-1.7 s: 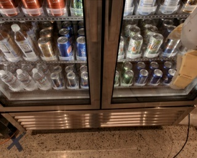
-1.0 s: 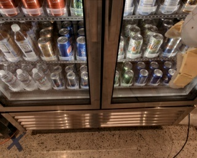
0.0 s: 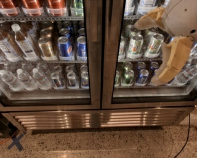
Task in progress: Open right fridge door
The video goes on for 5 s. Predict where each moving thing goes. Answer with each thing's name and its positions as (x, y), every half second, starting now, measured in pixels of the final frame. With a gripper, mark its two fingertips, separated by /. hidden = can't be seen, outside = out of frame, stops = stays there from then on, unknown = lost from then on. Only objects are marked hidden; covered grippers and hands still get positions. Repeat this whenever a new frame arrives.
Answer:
robot gripper: (135, 25)/(152, 82) (127, 30)/(140, 84) (130, 25)/(135, 77) (134, 16)/(134, 66) (131, 10)/(130, 57) (127, 4)/(127, 48) (121, 4)/(122, 45) (114, 5)/(117, 46) (108, 7)/(113, 47) (108, 7)/(111, 44) (107, 8)/(105, 35)

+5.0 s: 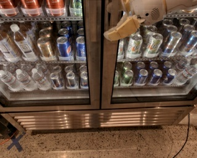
robot gripper: (107, 8)/(105, 35) (108, 12)/(105, 30) (108, 16)/(106, 25) (108, 19)/(107, 22) (111, 22)/(109, 25) (113, 25)/(111, 29) (113, 24)/(112, 28) (113, 24)/(112, 28) (115, 24)/(114, 28) (119, 18)/(119, 27) (135, 8)/(138, 27)

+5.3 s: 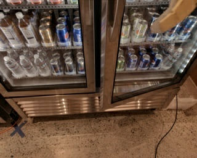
steel-framed glass fridge door: (146, 48) (150, 51) (155, 54) (156, 55) (159, 56) (163, 59) (169, 71) (172, 81) (171, 80) (171, 80) (170, 79)
robot gripper: (148, 5)/(152, 29) (170, 1)/(172, 26) (175, 0)/(177, 22) outside outside outside outside outside outside outside outside

